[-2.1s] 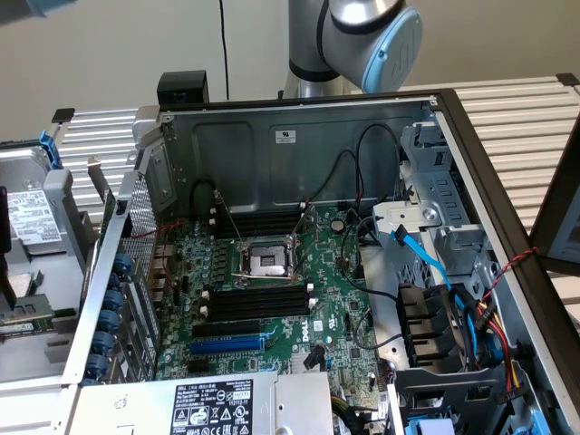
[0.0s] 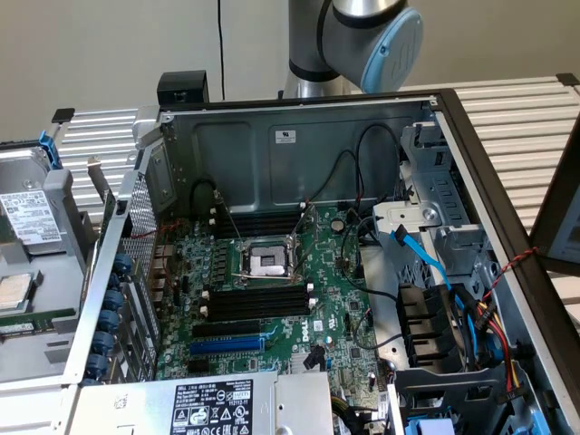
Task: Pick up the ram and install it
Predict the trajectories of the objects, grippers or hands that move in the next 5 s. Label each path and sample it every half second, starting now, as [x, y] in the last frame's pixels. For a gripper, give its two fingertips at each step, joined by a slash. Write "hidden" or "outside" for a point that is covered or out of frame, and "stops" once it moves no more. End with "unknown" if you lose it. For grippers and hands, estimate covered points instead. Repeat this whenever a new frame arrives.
green RAM stick: hidden hidden hidden hidden hidden [2, 153] [5, 154] [17, 156] [35, 158] [54, 160] [77, 162]
black two-finger gripper: outside outside outside outside outside outside [1, 153]/[4, 150] [16, 154]/[19, 150] [41, 156]/[44, 152] [66, 157]/[69, 153] [92, 158]/[95, 155]

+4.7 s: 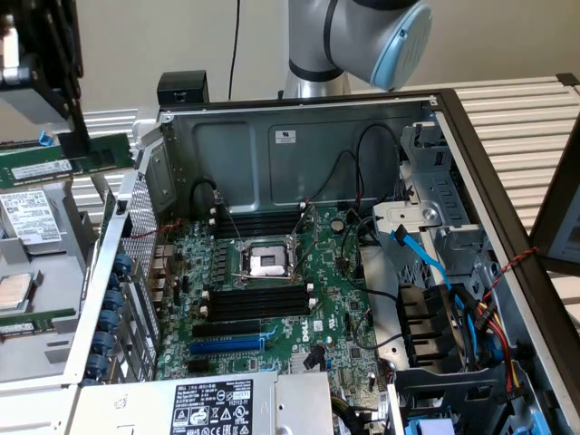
green RAM stick: [62, 161] [87, 163] [113, 164] [139, 166] [163, 167] [188, 167] [212, 168] [234, 169] [246, 169] [254, 169] [254, 168]
black two-finger gripper: [76, 158]/[79, 154] [103, 159]/[106, 155] [130, 160]/[133, 156] [157, 161]/[158, 157] [182, 161]/[184, 158] [207, 162]/[208, 159] [231, 163]/[232, 160] [253, 164]/[253, 161] [266, 165]/[266, 161] [273, 165]/[273, 161] [272, 165]/[272, 161]

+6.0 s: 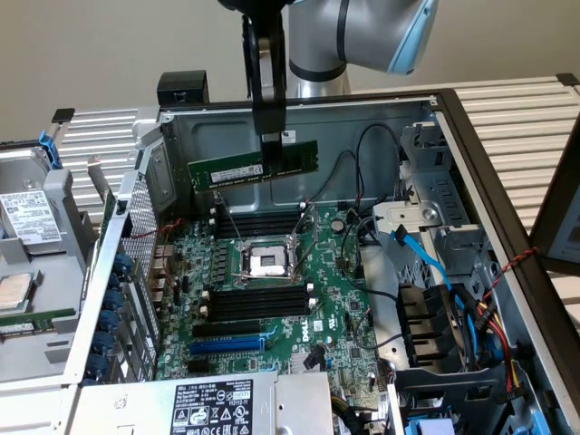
green RAM stick: [254, 167] [248, 168] [252, 171] [262, 176] [258, 182] [254, 189] [250, 196] [246, 202] [245, 209] [246, 216] [247, 224]
black two-finger gripper: [272, 164]/[272, 160] [267, 166]/[267, 162] [270, 169]/[270, 166] [280, 173]/[280, 169] [276, 180]/[276, 176] [271, 186]/[271, 183] [267, 193]/[267, 189] [263, 199]/[263, 196] [261, 207]/[261, 203] [262, 214]/[262, 211] [263, 222]/[263, 218]

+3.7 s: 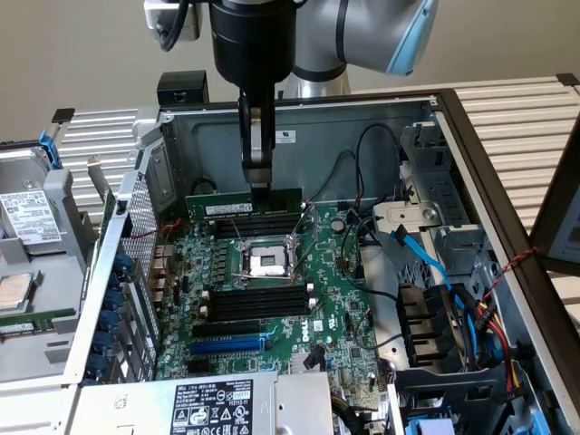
green RAM stick: [245, 205] [246, 212] [247, 219] [248, 227] [249, 234] [251, 240] [252, 247] [253, 256] [254, 265] [254, 274] [255, 278]
black two-finger gripper: [261, 202]/[261, 198] [262, 210]/[262, 206] [263, 217]/[263, 214] [263, 225]/[263, 221] [264, 232]/[264, 228] [265, 239]/[265, 235] [267, 245]/[267, 242] [268, 254]/[268, 250] [269, 263]/[269, 259] [270, 271]/[270, 268] [271, 276]/[271, 272]

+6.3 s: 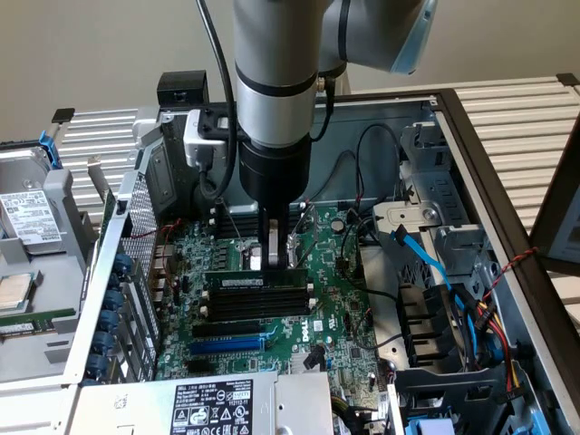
green RAM stick: [256, 282] [256, 287] [256, 290] [256, 293] [257, 294] stops
black two-finger gripper: [275, 280]/[275, 276] [275, 285]/[275, 282] [275, 289]/[275, 285] [275, 291]/[275, 287] [275, 292]/[275, 289] stops

